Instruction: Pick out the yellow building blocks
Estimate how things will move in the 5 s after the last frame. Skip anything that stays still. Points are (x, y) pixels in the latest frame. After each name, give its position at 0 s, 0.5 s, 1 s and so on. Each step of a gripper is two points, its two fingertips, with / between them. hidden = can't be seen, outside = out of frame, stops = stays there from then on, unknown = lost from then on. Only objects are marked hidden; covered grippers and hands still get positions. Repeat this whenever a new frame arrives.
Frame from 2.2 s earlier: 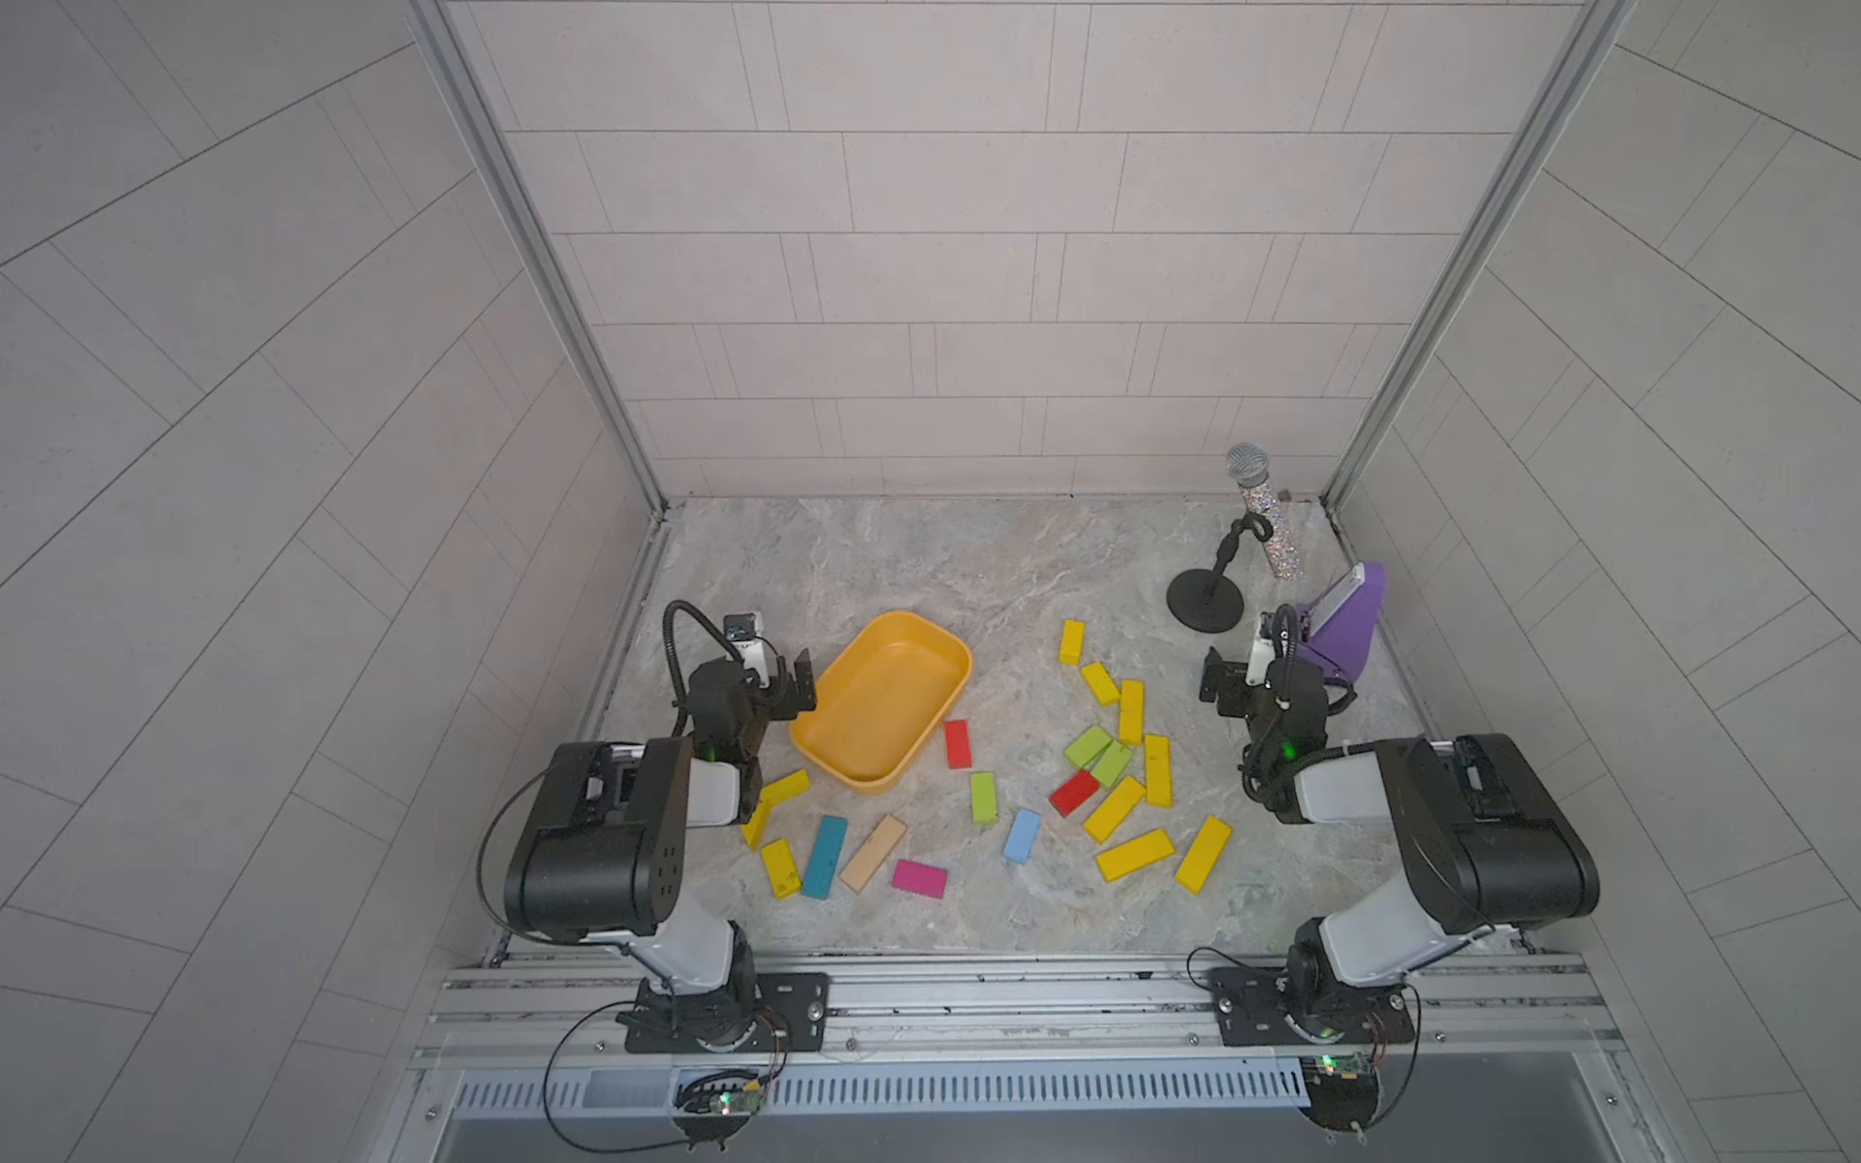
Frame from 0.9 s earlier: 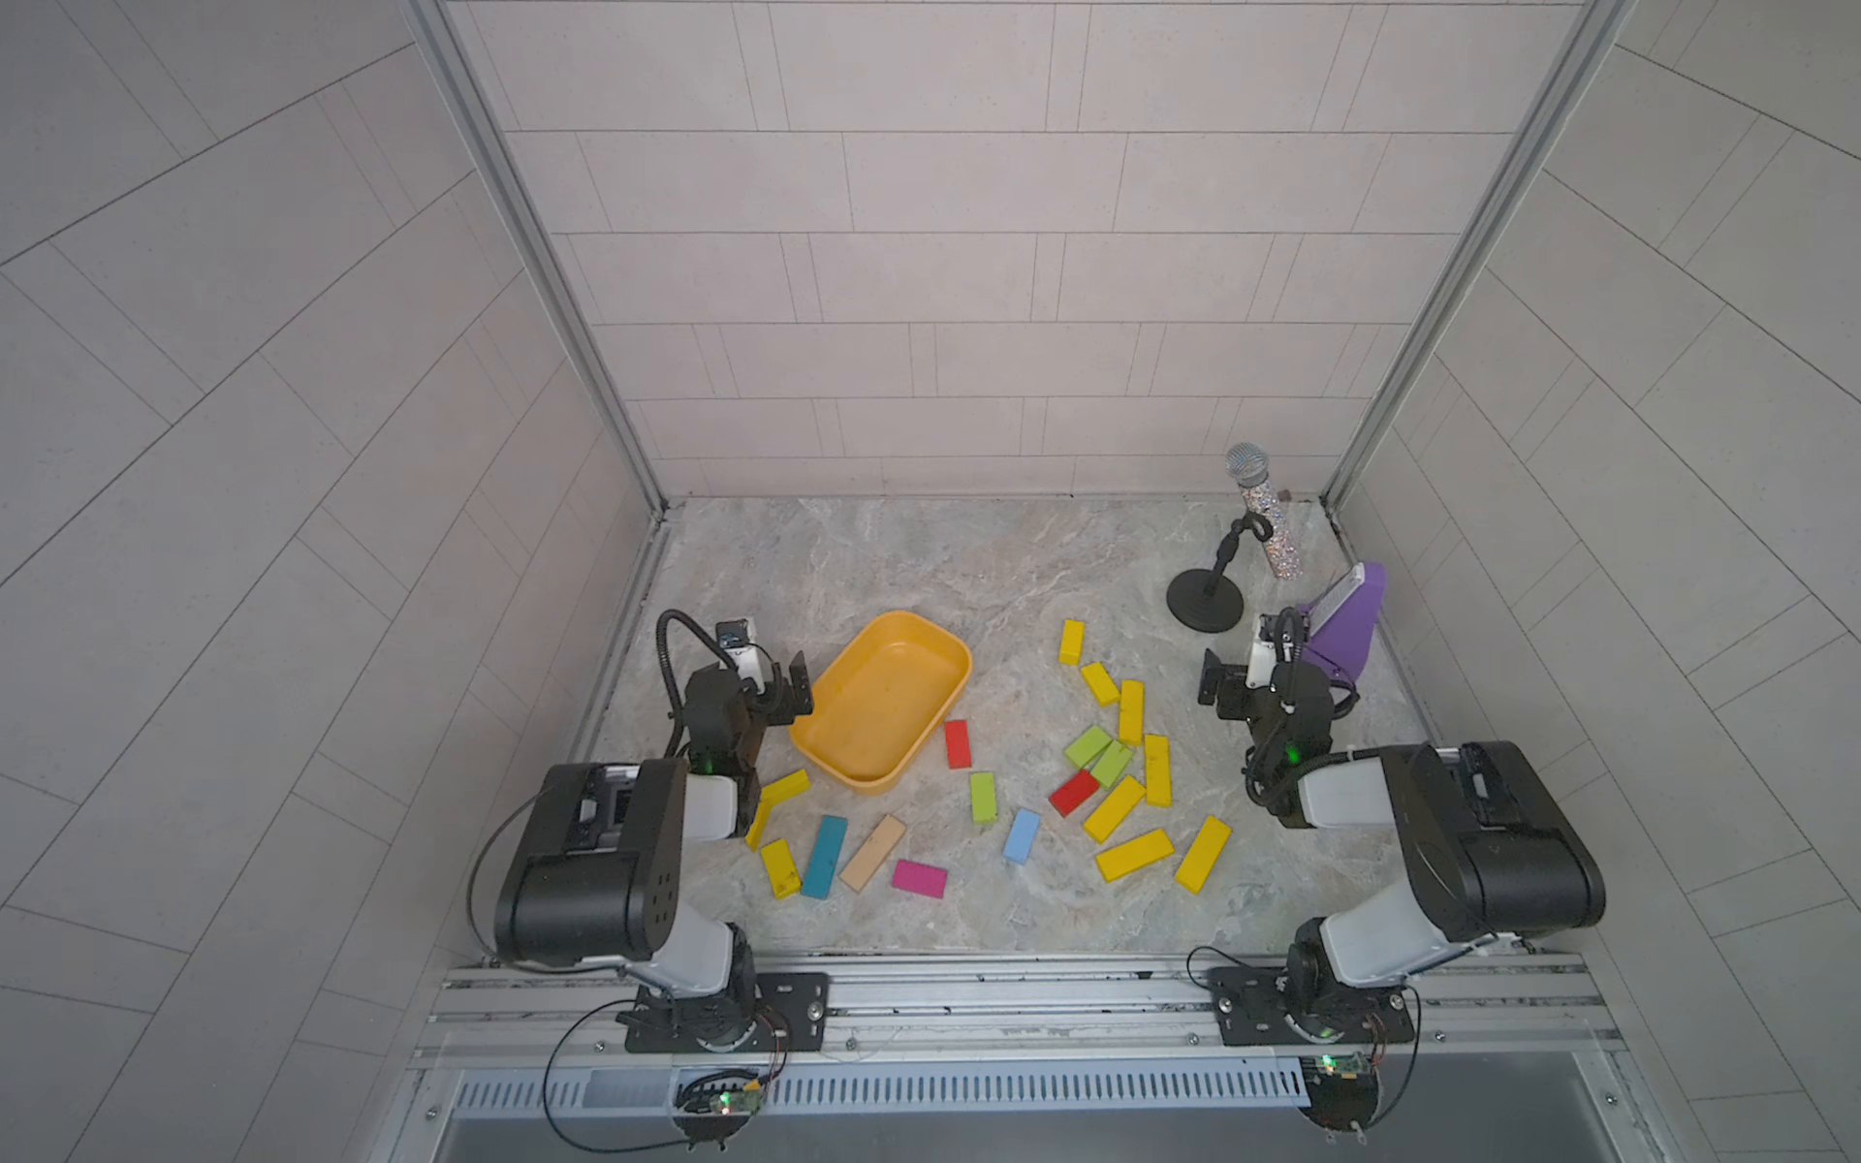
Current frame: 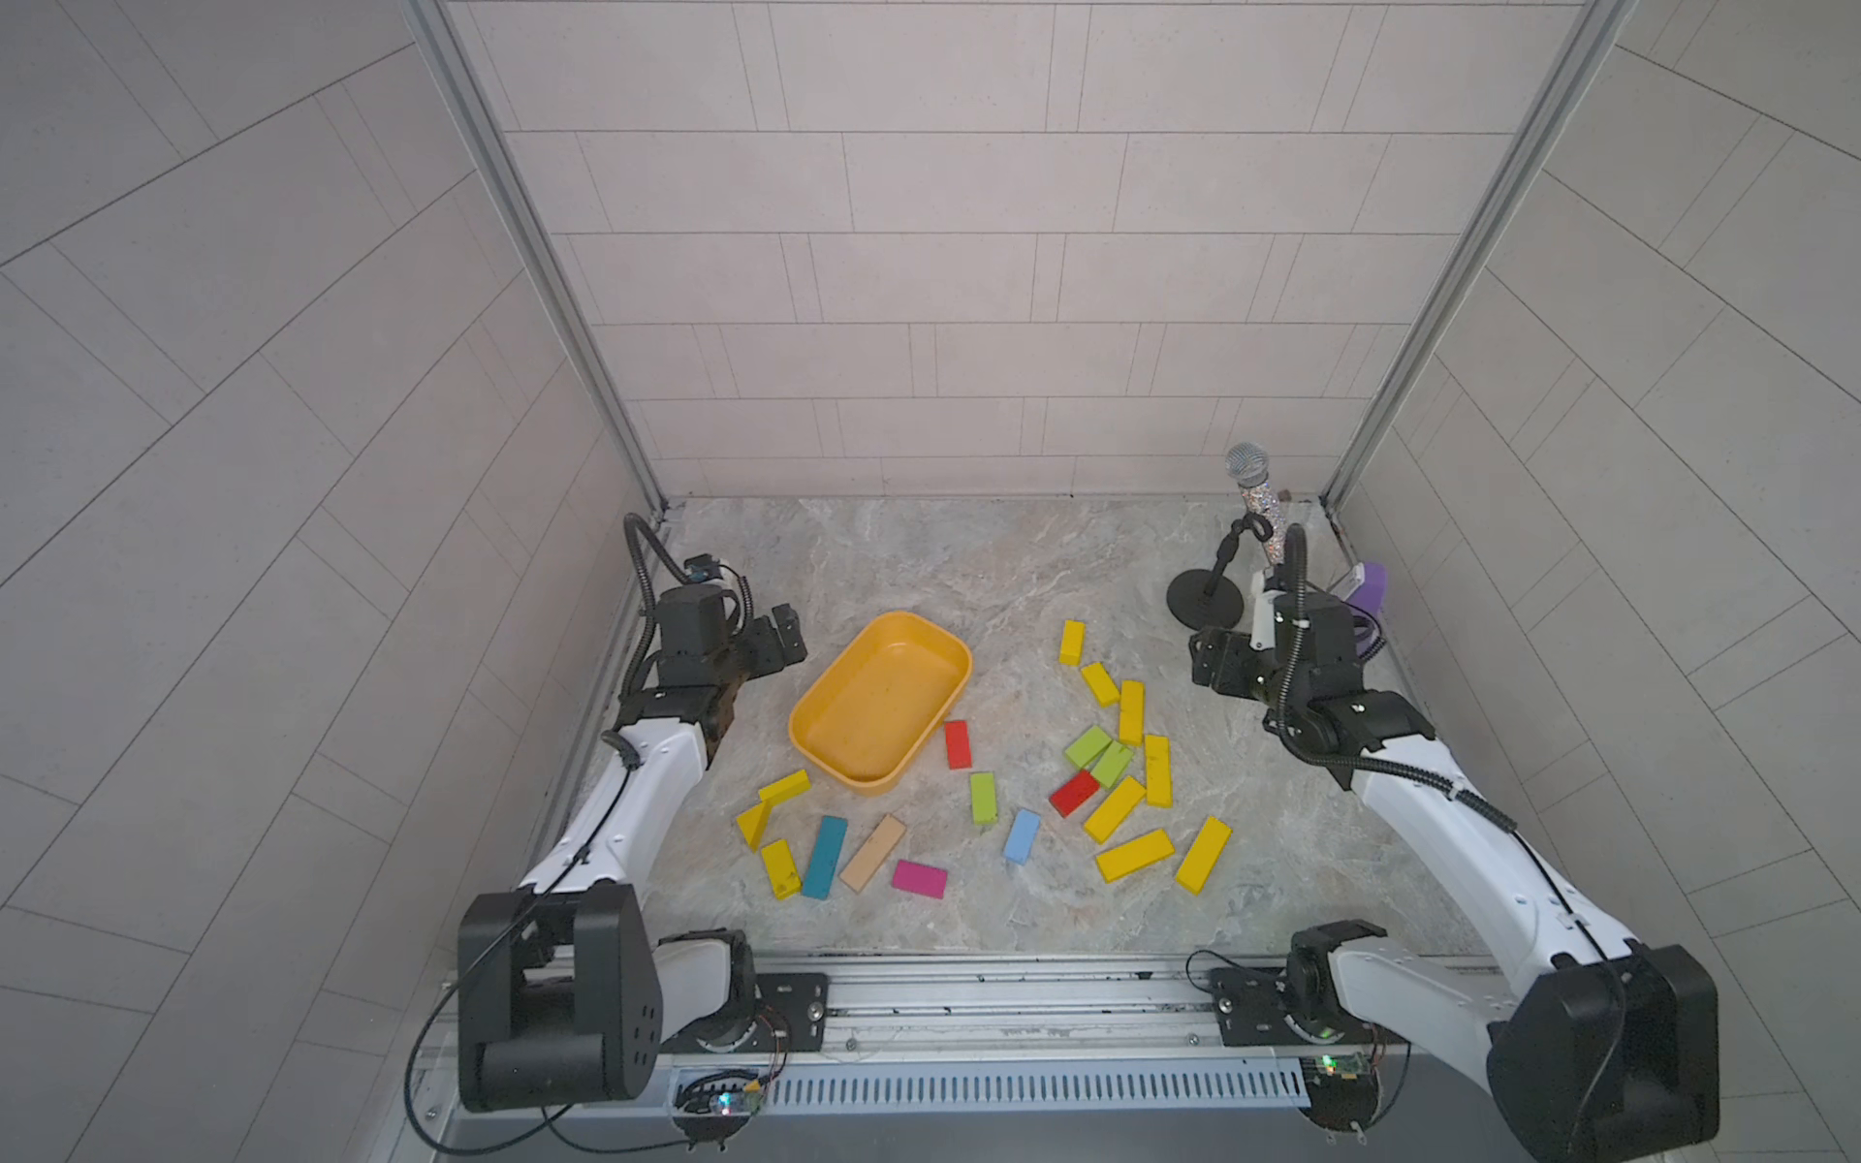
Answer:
yellow plastic tub: (881, 698) (881, 698) (881, 698) (881, 698) (881, 698) (881, 698) (881, 698) (887, 700) (905, 692) (921, 689) (930, 689)
red block: (957, 744) (957, 744) (957, 744) (957, 744) (957, 744) (957, 744) (957, 744) (961, 744) (967, 744) (984, 746) (997, 747)
left gripper: (765, 619)/(788, 608) (776, 637)/(800, 628) (776, 640)/(800, 634) (779, 645)/(803, 637) (782, 648)/(805, 640) (810, 661)/(827, 645) (840, 675)/(850, 650) (840, 678)/(851, 658) (850, 677)/(862, 660) (866, 682)/(874, 665) (857, 689)/(858, 667)
right gripper: (1195, 640)/(1224, 645) (1117, 669)/(1149, 660) (1082, 680)/(1117, 669) (1085, 689)/(1117, 677) (1087, 689)/(1114, 677) (1099, 687)/(1125, 677) (1111, 684)/(1137, 677) (1112, 683)/(1138, 677) (1100, 675)/(1126, 669) (1009, 676)/(1036, 670) (924, 679)/(950, 674)

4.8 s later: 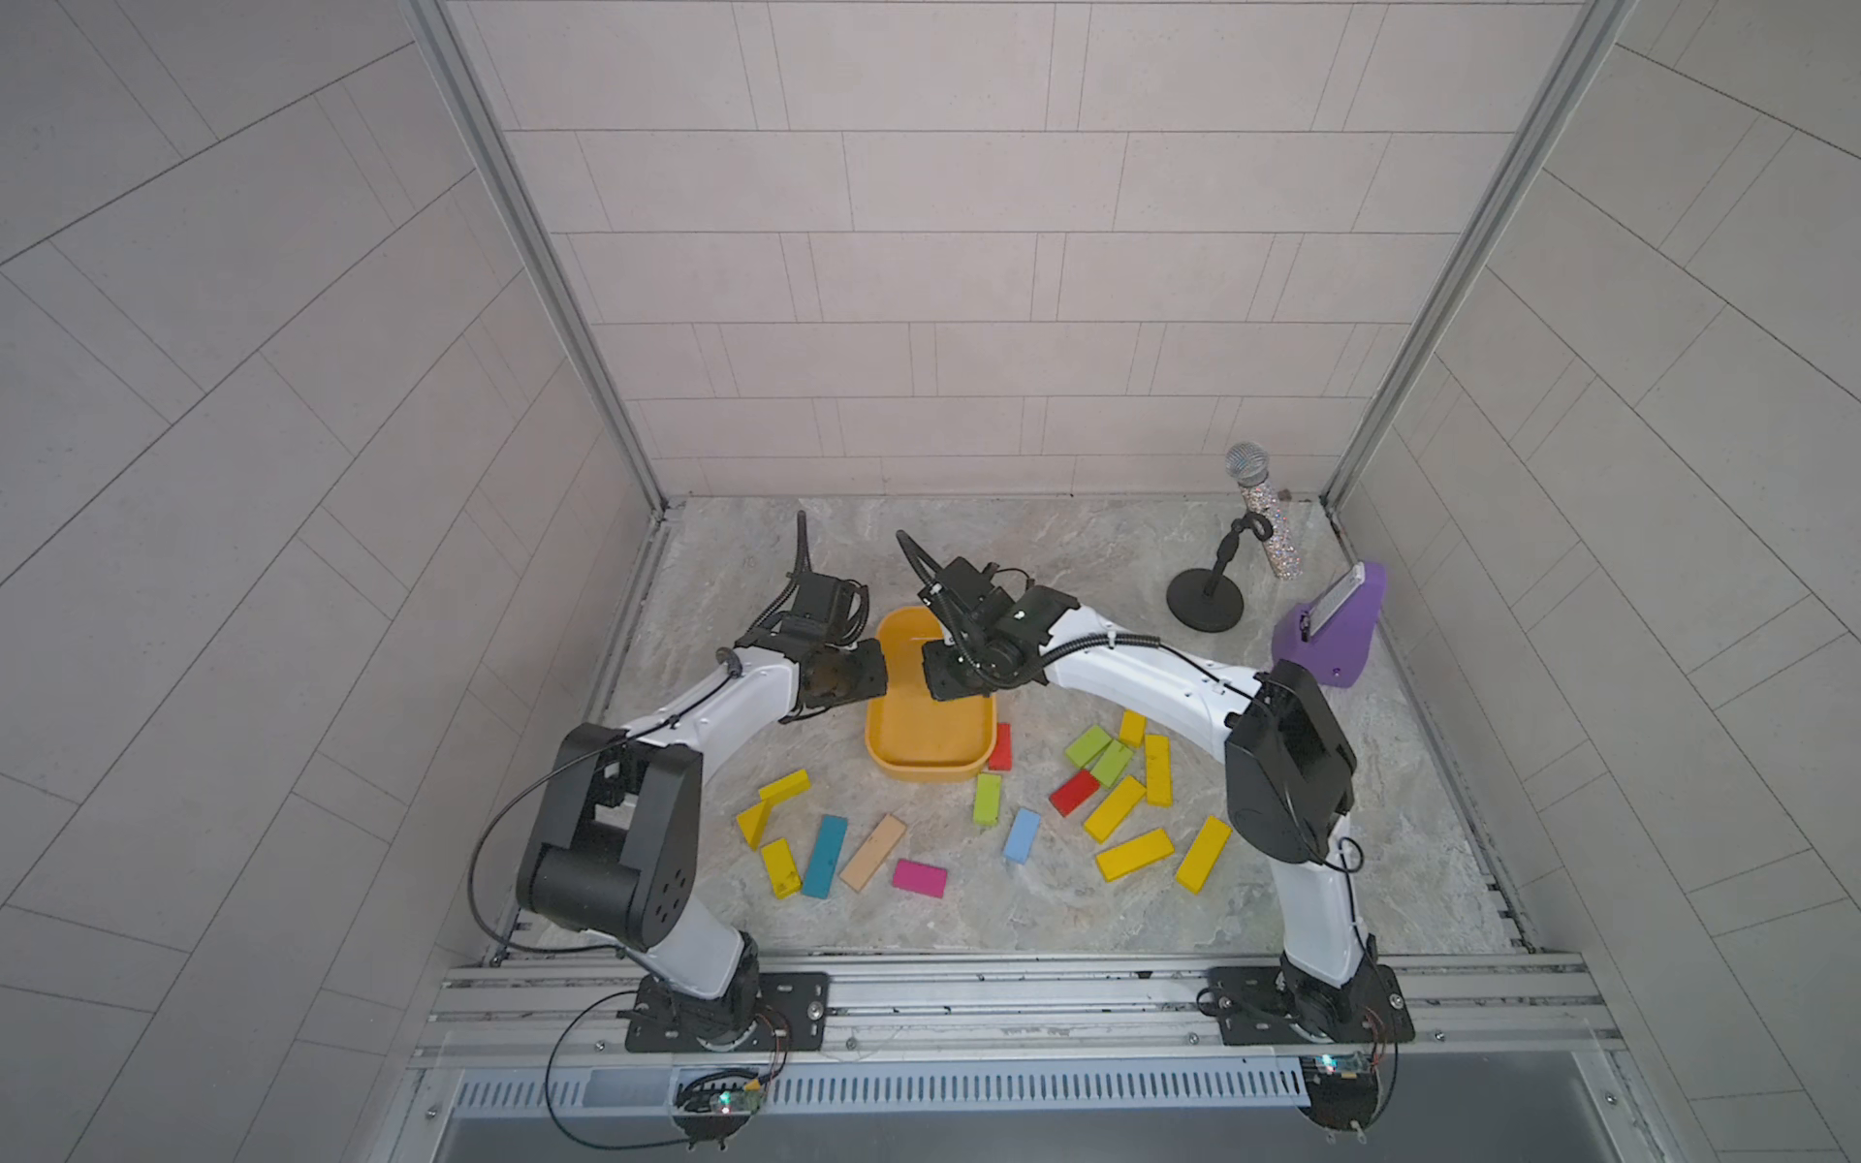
left gripper: (875, 686)/(881, 669) (820, 695)/(811, 663) (805, 709)/(800, 677) (817, 708)/(808, 676) (843, 701)/(834, 669) (853, 701)/(845, 669) (855, 703)/(846, 669) (855, 704)/(846, 669) (860, 704)/(852, 670) (874, 706)/(870, 678) (876, 711)/(876, 685)
right gripper: (930, 680)/(957, 675) (910, 677)/(936, 672) (913, 680)/(942, 675) (931, 673)/(968, 665) (1020, 642)/(1056, 640) (1046, 640)/(1086, 640) (1052, 645)/(1090, 645) (1062, 646)/(1091, 646) (1060, 646)/(1089, 646) (1003, 656)/(1031, 654) (929, 681)/(955, 675)

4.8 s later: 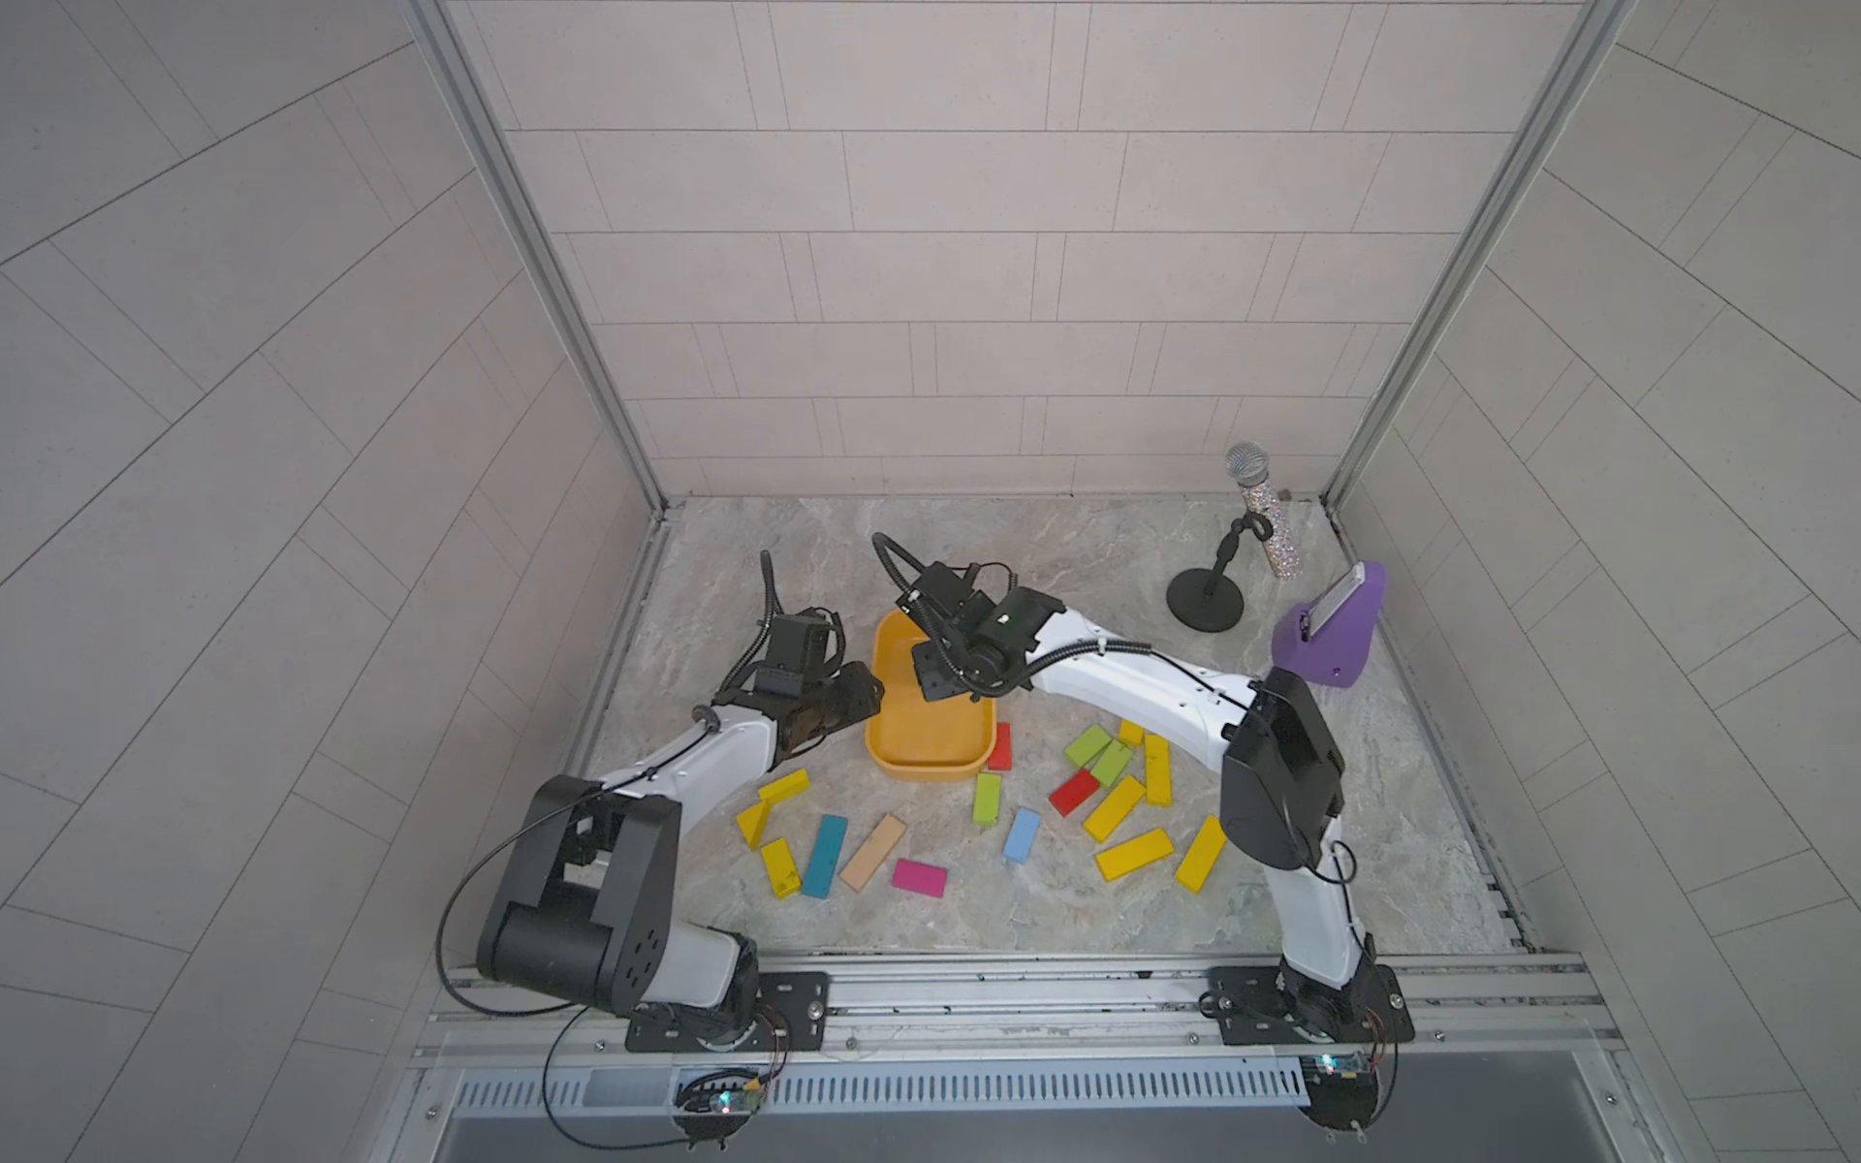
long yellow block: (1134, 712) hidden hidden hidden (1134, 712) (1134, 712) (1134, 712) (1134, 712) (1132, 712) (1128, 697) (1025, 672)
right gripper: (928, 683)/(954, 677) (931, 678)/(957, 673) (935, 675)/(962, 669) (931, 669)/(964, 663) (975, 647)/(1010, 643) (1078, 674)/(1114, 675) (1117, 709)/(1154, 712) (1114, 712)/(1152, 715) (1115, 711)/(1148, 714) (1113, 694)/(1142, 696) (1011, 674)/(1040, 669)

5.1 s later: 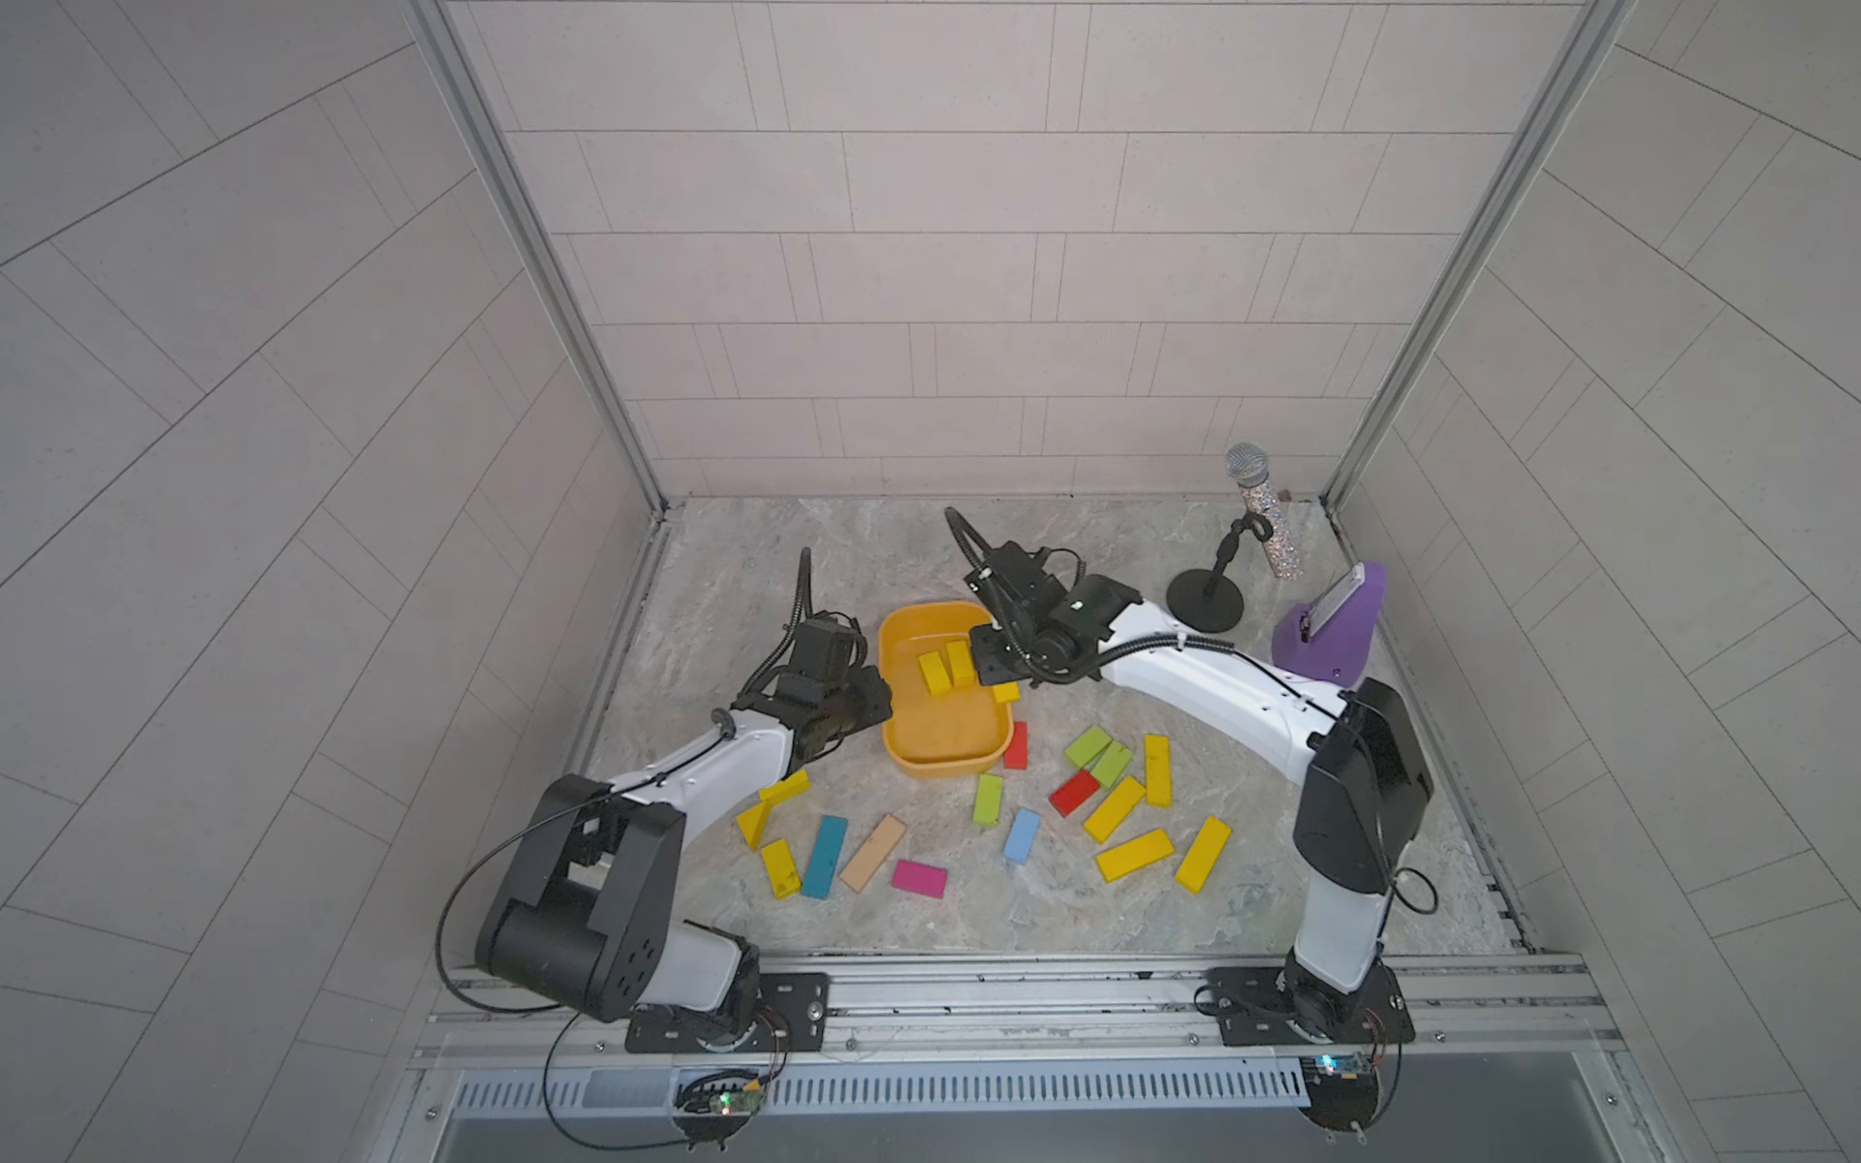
long yellow block: (1000, 669) (936, 699) (920, 711) stops
long yellow block: (1157, 770) hidden hidden (1157, 770) (1157, 770) (1157, 770) (1157, 770) (1161, 770) (1139, 723) (1032, 690) (956, 704)
left gripper: (887, 712)/(884, 686) (856, 720)/(851, 694) stops
right gripper: (986, 672)/(1015, 666) (922, 702)/(951, 694) (903, 714)/(937, 703) (919, 695)/(954, 683) (1069, 724)/(1106, 720) (1142, 765)/(1180, 765) (1142, 777)/(1180, 777) (1145, 772)/(1178, 770) (1124, 725)/(1153, 722) (1017, 695)/(1046, 688) (942, 712)/(971, 699)

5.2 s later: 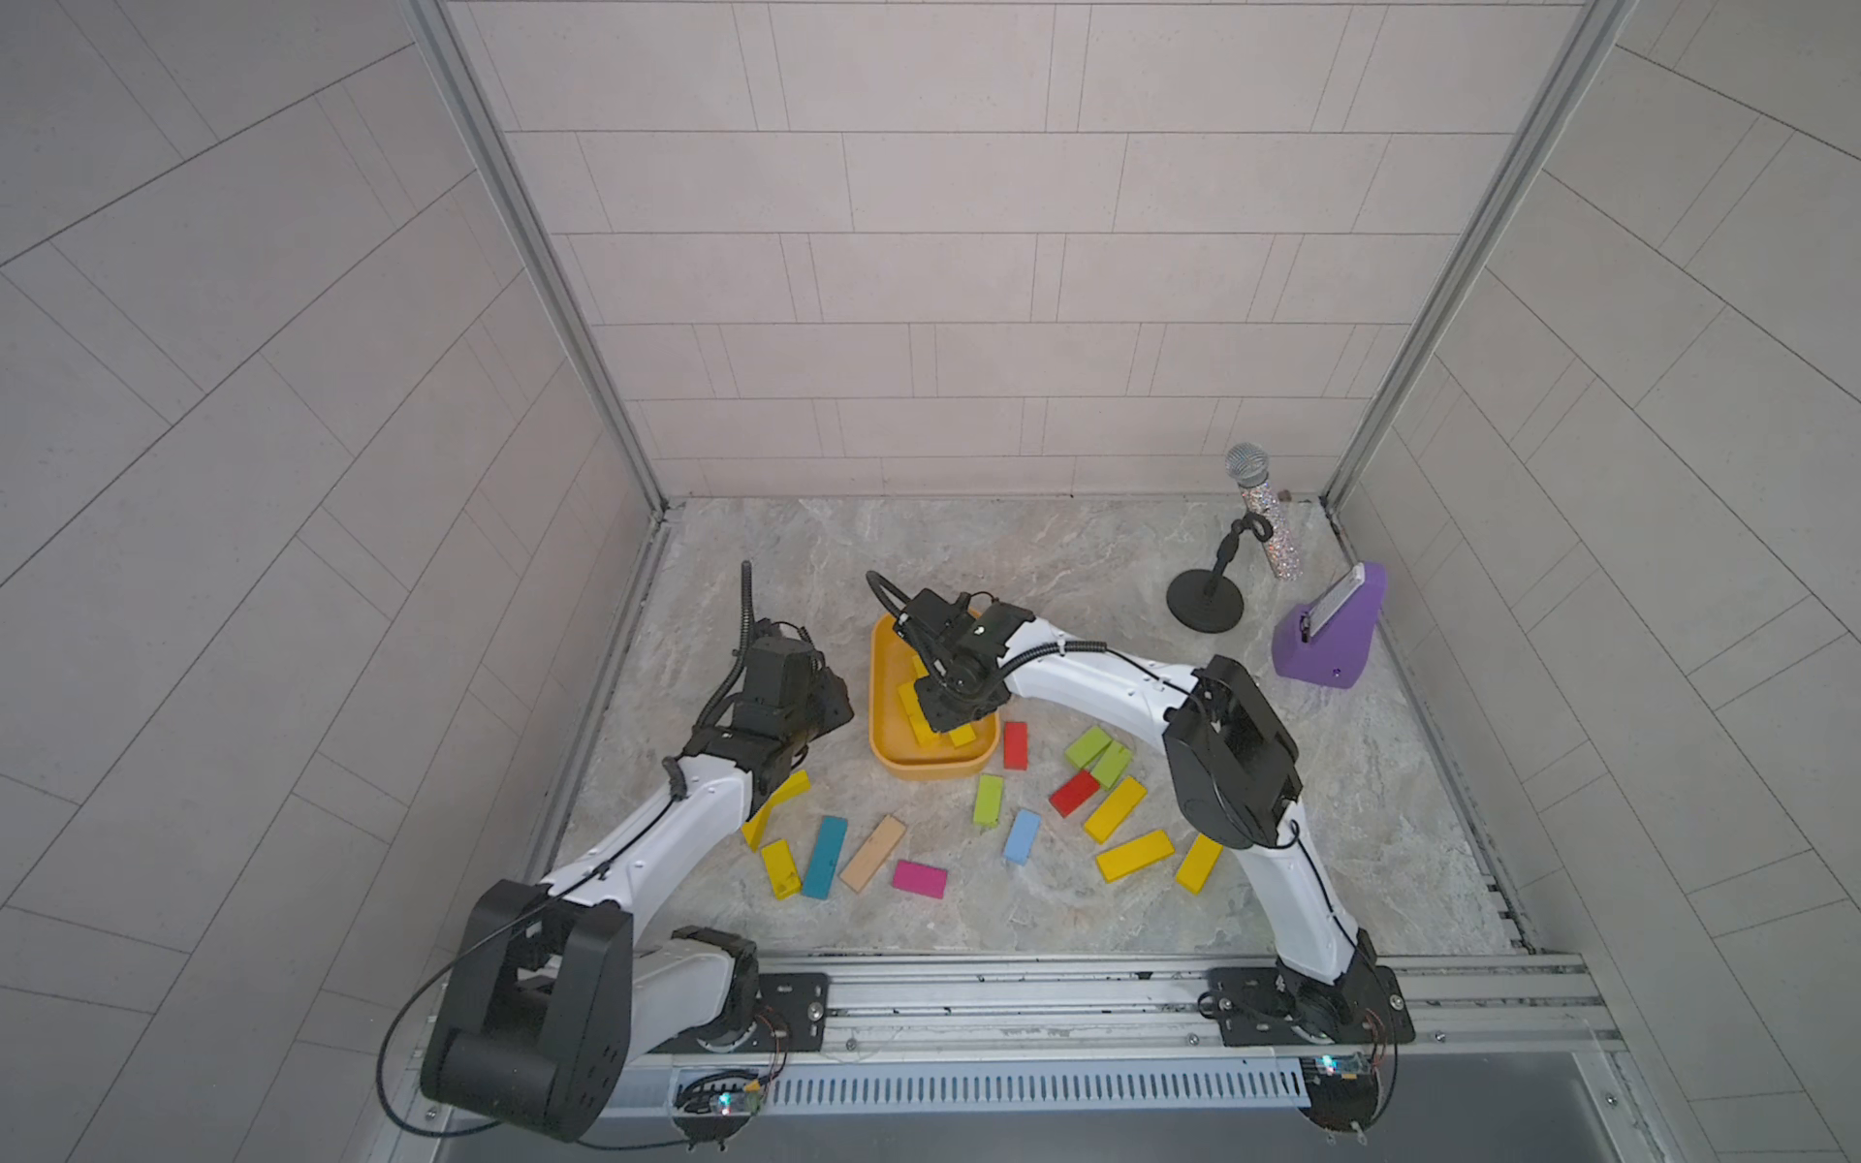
long yellow block: (1114, 808) (1114, 808) (1114, 808) (1114, 808) (1114, 808) (1114, 808) (1114, 808) (1114, 809) (1117, 808) (1131, 787) (1081, 719)
left gripper: (849, 718)/(843, 692) (850, 718)/(844, 692) (861, 718)/(856, 692) (884, 718)/(885, 695) (903, 714)/(906, 693) (896, 707)/(895, 680) (877, 728)/(872, 699) (871, 736)/(865, 707) stops
right gripper: (933, 721)/(963, 707) (932, 722)/(964, 710) (957, 712)/(992, 700) (1085, 716)/(1119, 721) (1157, 742)/(1189, 763) (1133, 767)/(1166, 793) (1109, 783)/(1144, 810) (1100, 791)/(1134, 816) (1109, 792)/(1137, 811) (1122, 773)/(1149, 790) (1068, 709)/(1097, 720)

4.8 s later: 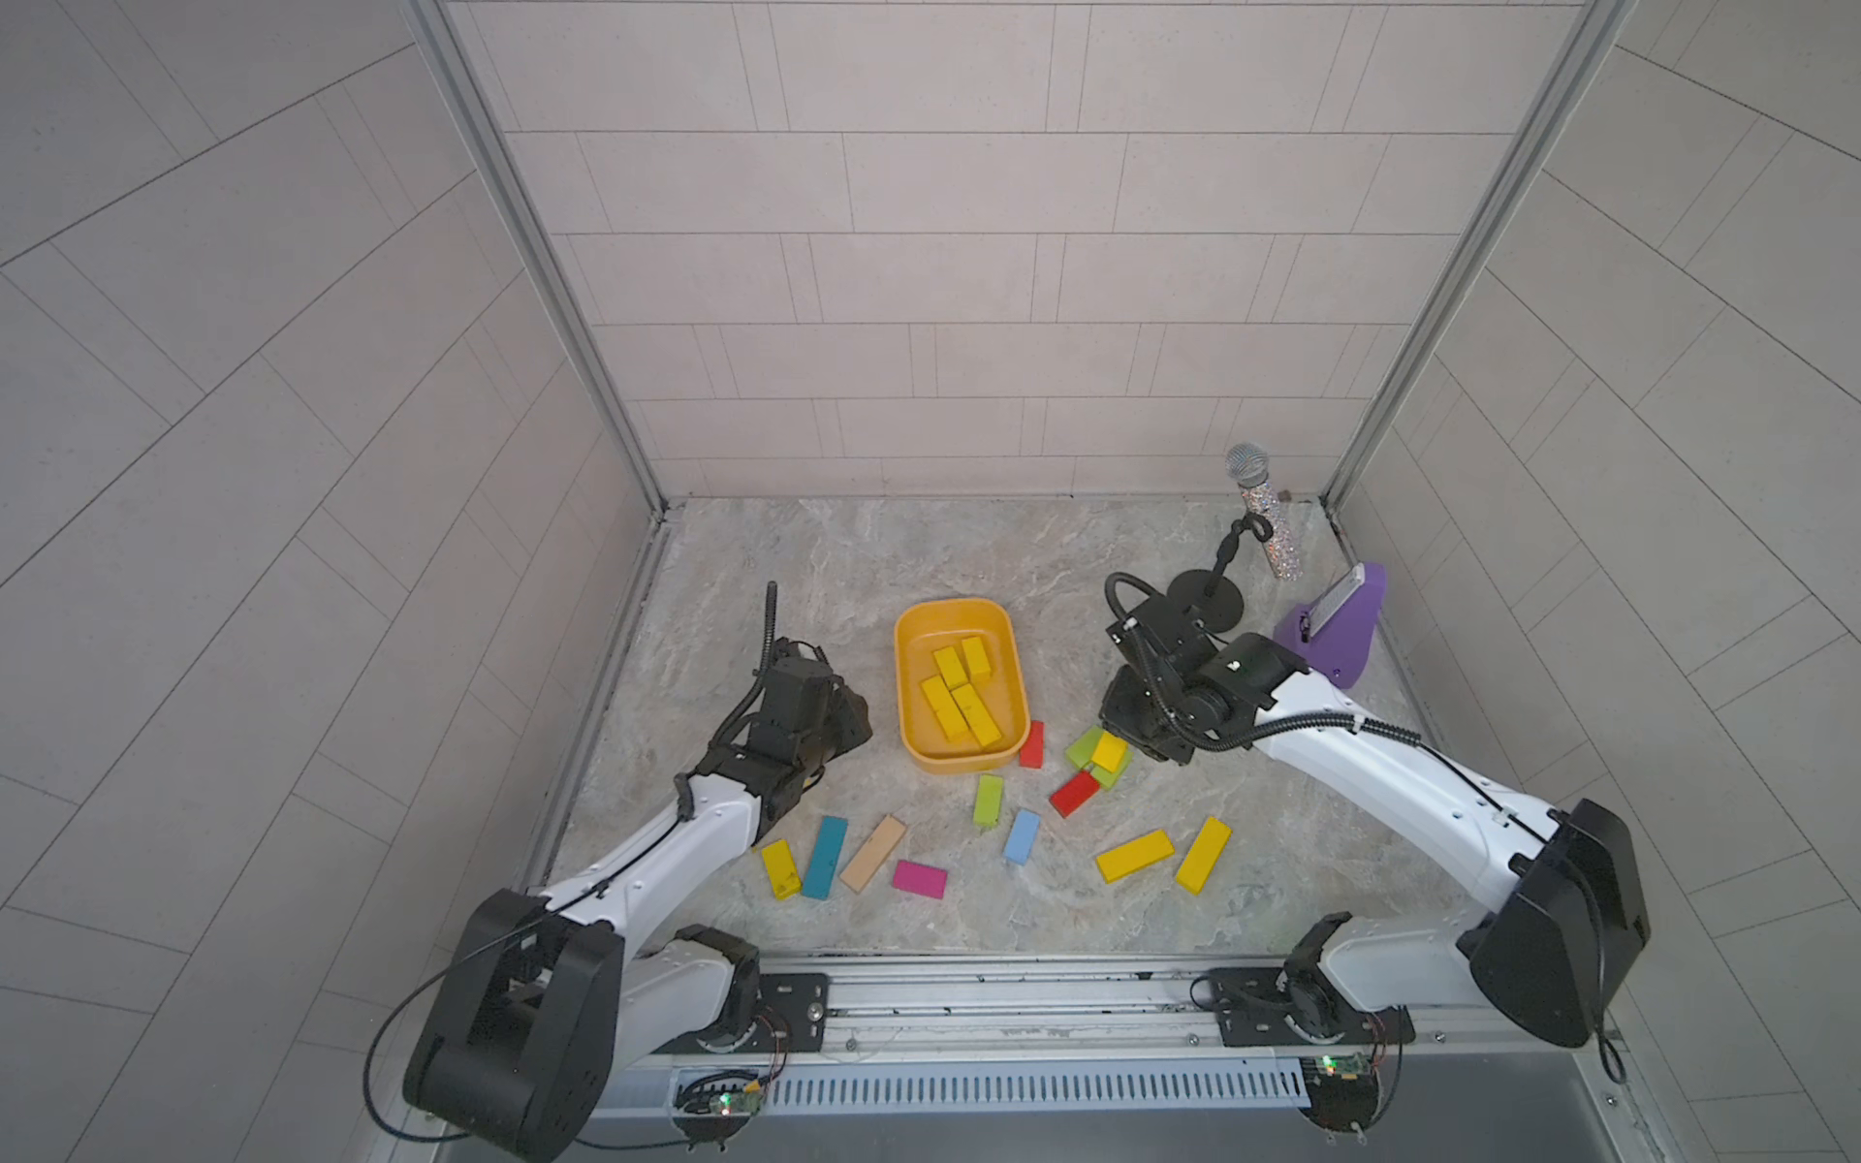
long yellow block: (1117, 739) (1009, 680) (953, 690) (948, 707) stops
long yellow block: (1134, 855) (1134, 855) (1134, 855) (1134, 855) (1134, 855) (1134, 855) (1134, 855) (1134, 855) (1131, 855) (1134, 855) (1120, 808)
right gripper: (1105, 727)/(1134, 741) (995, 675)/(1024, 677) (936, 690)/(968, 684) (930, 703)/(963, 697) (928, 701)/(968, 692) (1015, 740)/(1055, 740) (1090, 784)/(1127, 802) (1131, 820)/(1166, 855) (1120, 832)/(1152, 869) (1125, 840)/(1149, 866) (1111, 794)/(1137, 817)

